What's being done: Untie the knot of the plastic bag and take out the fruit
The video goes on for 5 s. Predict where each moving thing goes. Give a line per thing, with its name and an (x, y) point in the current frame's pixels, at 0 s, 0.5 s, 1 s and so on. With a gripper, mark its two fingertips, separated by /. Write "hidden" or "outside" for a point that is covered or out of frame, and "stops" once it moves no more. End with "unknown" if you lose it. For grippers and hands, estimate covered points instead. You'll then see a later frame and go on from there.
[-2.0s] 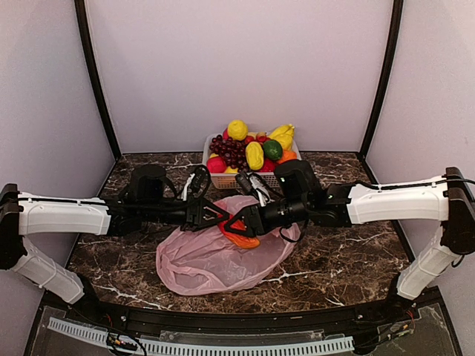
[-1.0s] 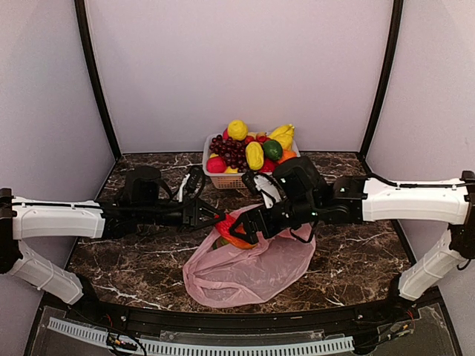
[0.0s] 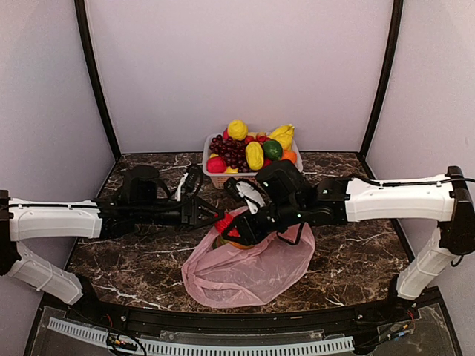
red-orange mango: (235, 232) (265, 168) (270, 129) (267, 126) (262, 126) (259, 125) (257, 129) stops
robot's left gripper: (217, 219)/(223, 215) (175, 190)/(189, 184) (132, 179)/(150, 175) (121, 177)/(142, 176) (121, 179)/(142, 178) (122, 180)/(143, 179) (123, 180)/(143, 179) (123, 180)/(144, 179) (142, 184)/(161, 183) (180, 205)/(196, 208) (200, 224)/(217, 230)
robot's right gripper: (224, 236)/(233, 230) (255, 170)/(266, 167) (264, 128)/(275, 127) (260, 123)/(270, 122) (255, 128)/(264, 127) (253, 124)/(262, 124) (250, 127)/(263, 126) (248, 126)/(264, 125) (261, 115)/(283, 113) (258, 166)/(280, 159) (257, 192)/(280, 183)

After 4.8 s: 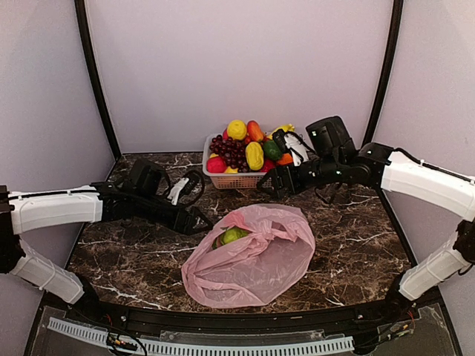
pink plastic bag: (250, 257) (250, 257) (250, 256) (249, 256) (246, 253) (245, 250) (248, 250) (250, 246) (251, 239) stops
light green pear: (233, 237) (233, 237) (233, 237) (234, 237) (234, 236) (232, 234) (229, 233) (229, 232) (227, 229) (225, 225) (225, 225)
robot's left gripper: (195, 221)/(212, 226) (208, 228)/(220, 233) (214, 229)/(216, 229) (214, 226)/(215, 227) (213, 221)/(213, 221) stops
robot's right gripper: (258, 186)/(280, 178) (248, 200)/(266, 191) (227, 225)/(240, 218) (234, 239)/(243, 234) (251, 257)/(260, 252) (224, 229)/(241, 221) (218, 237)/(238, 227) (220, 236)/(240, 226) (218, 228)/(233, 221) (225, 225)/(236, 219) (215, 222)/(233, 212)

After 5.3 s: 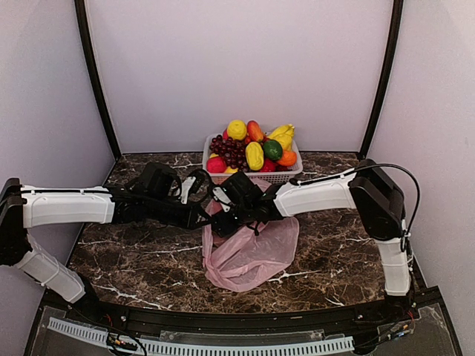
light green pear: hidden hidden (225, 221) (230, 205) (240, 162) (254, 129) (247, 126) (241, 131) stops
robot's left gripper: (211, 220)/(211, 221) (210, 220)/(211, 220) (205, 218)/(205, 218) (203, 218)/(203, 217) (184, 210)/(201, 210) (138, 181)/(159, 178) (111, 183)/(132, 179) stops
robot's right gripper: (212, 227)/(230, 215) (212, 225)/(224, 217) (221, 222)/(233, 214) (219, 229)/(232, 221) (233, 169)/(247, 164) (252, 132)/(267, 129) (243, 128)/(256, 125) (239, 134)/(251, 131) stops

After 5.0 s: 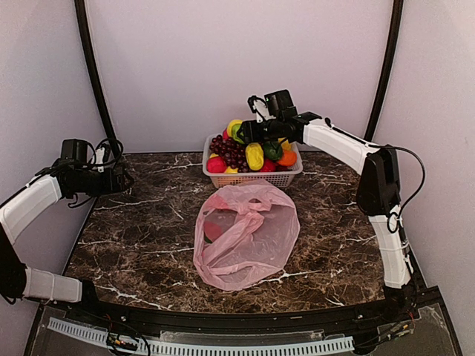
pink plastic bag: (246, 234) (246, 234) (246, 234) (246, 234) (246, 234) (246, 234) (246, 234) (247, 231) (247, 225) (241, 225) (242, 221)
round green-orange fruit: hidden hidden hidden hidden hidden hidden hidden hidden (239, 207) (228, 212) (212, 216)
robot's left gripper: (112, 185)/(133, 181) (112, 186)/(133, 181) (118, 187)/(137, 182) (149, 191)/(167, 189) (186, 195)/(203, 194) (200, 199)/(218, 199) (210, 200)/(219, 200) (210, 189)/(210, 189) (202, 185)/(202, 185) (203, 203)/(204, 203) (203, 214)/(204, 215)
robot's right gripper: (238, 135)/(253, 133) (236, 135)/(253, 134) (241, 126)/(262, 125) (244, 143)/(267, 138) (231, 188)/(251, 181) (223, 206)/(240, 201) (224, 218)/(239, 214) (240, 233)/(255, 229) (254, 236)/(271, 232) (224, 210)/(244, 206) (204, 212)/(226, 206)

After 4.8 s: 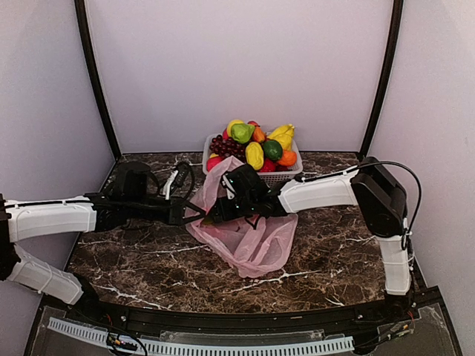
round green-orange fruit: (212, 216) (210, 215) (209, 214) hidden hidden hidden (220, 211) (239, 210) (270, 173) (287, 147) (286, 130)
robot's left gripper: (204, 214)/(205, 214) (186, 201)/(201, 201) (175, 204)/(191, 197) (187, 202)/(197, 198) (194, 206)/(198, 204) (196, 207)/(199, 205) (195, 209)/(198, 207) (193, 212)/(197, 210) (166, 187)/(180, 181) (122, 166)/(139, 160) (107, 170)/(127, 168)
robot's right gripper: (209, 211)/(231, 206) (199, 212)/(220, 206) (199, 212)/(219, 206) (198, 212)/(216, 206) (194, 214)/(212, 208) (196, 221)/(213, 215) (207, 218)/(221, 214) (233, 216)/(248, 212) (261, 180)/(277, 177) (284, 145)/(301, 144) (280, 132)/(295, 133)

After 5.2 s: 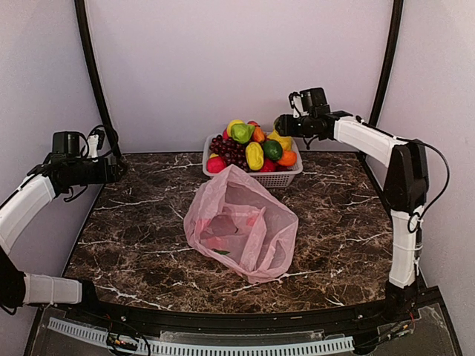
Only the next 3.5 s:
round green-orange fruit: (283, 125) (271, 128) stops
robot's left gripper: (106, 170)/(126, 168) (105, 169)/(125, 167) (104, 169)/(125, 167) (104, 169)/(125, 168) (104, 169)/(125, 167) (104, 169)/(125, 167) (108, 174)/(128, 168) (105, 190)/(126, 184)
robot's right gripper: (276, 128)/(291, 129) (266, 130)/(279, 130) (265, 127)/(278, 127) (264, 127)/(283, 127) (262, 126)/(283, 126) (270, 118)/(293, 118) (288, 137)/(312, 135) (331, 165)/(355, 168)

